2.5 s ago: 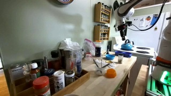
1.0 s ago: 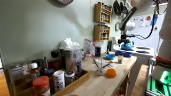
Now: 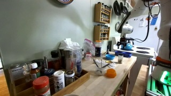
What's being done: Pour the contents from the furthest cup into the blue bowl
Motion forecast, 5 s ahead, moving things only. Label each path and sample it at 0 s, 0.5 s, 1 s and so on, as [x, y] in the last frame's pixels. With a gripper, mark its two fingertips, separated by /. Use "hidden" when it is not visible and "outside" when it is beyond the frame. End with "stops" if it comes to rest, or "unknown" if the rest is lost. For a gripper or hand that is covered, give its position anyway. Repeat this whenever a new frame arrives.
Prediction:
dark blue measuring cup: [119, 53] [119, 53] [119, 53] [119, 53] [119, 53] [119, 53] [119, 53] [119, 52] [119, 51] stops
gripper: [123, 49]/[119, 49] [124, 51]/[120, 51] [124, 51]/[120, 52] [122, 52]/[121, 52] [122, 52]/[121, 52] [122, 52]/[121, 52] [122, 52]/[121, 53] [122, 53]/[121, 53] [121, 50]/[121, 50] [123, 49]/[123, 49] [123, 48]/[122, 48]

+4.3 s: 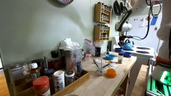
dark blue measuring cup: [119, 50] [119, 50] [119, 50] [118, 50] [117, 50] [116, 50] [115, 50] [115, 50] [115, 51] [114, 50] [114, 49]
gripper: [122, 49]/[121, 49] [124, 48]/[123, 48] [122, 48]/[122, 48] [121, 48]/[121, 48] [118, 48]/[118, 48] [117, 47]/[117, 48] [116, 47]/[116, 47] [115, 46]/[115, 47] [115, 47]/[115, 47] [114, 46]/[114, 46] [114, 45]/[114, 45]

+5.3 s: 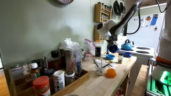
dark blue measuring cup: [114, 49] [113, 49] [112, 49] [111, 48] [112, 47] [113, 46] [114, 45] [114, 44] [113, 43] stops
gripper: [113, 45]/[113, 45] [113, 45]/[113, 45] [111, 45]/[111, 45] [111, 44]/[111, 44] [111, 42]/[111, 43] [111, 41]/[111, 42] [111, 41]/[112, 41] [111, 40]/[111, 40] [110, 39]/[111, 39] stops

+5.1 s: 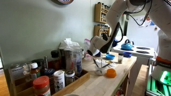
dark blue measuring cup: [113, 43] [113, 43] [114, 43] [114, 43] [114, 43] [113, 44] [112, 44] [113, 45] [114, 47] [116, 48] [117, 49]
gripper: [110, 39]/[110, 39] [110, 39]/[111, 39] [110, 39]/[111, 39] [110, 39]/[110, 39] [110, 39]/[110, 39] [110, 39]/[110, 39] [110, 40]/[110, 41] [113, 41]/[113, 41] [114, 43]/[114, 43] [117, 45]/[117, 46] [118, 46]/[118, 46]

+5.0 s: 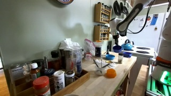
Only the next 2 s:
gripper: [118, 46]/[118, 46] [118, 45]/[118, 45] [117, 47]/[117, 47] [117, 48]/[117, 48] [117, 50]/[117, 50]

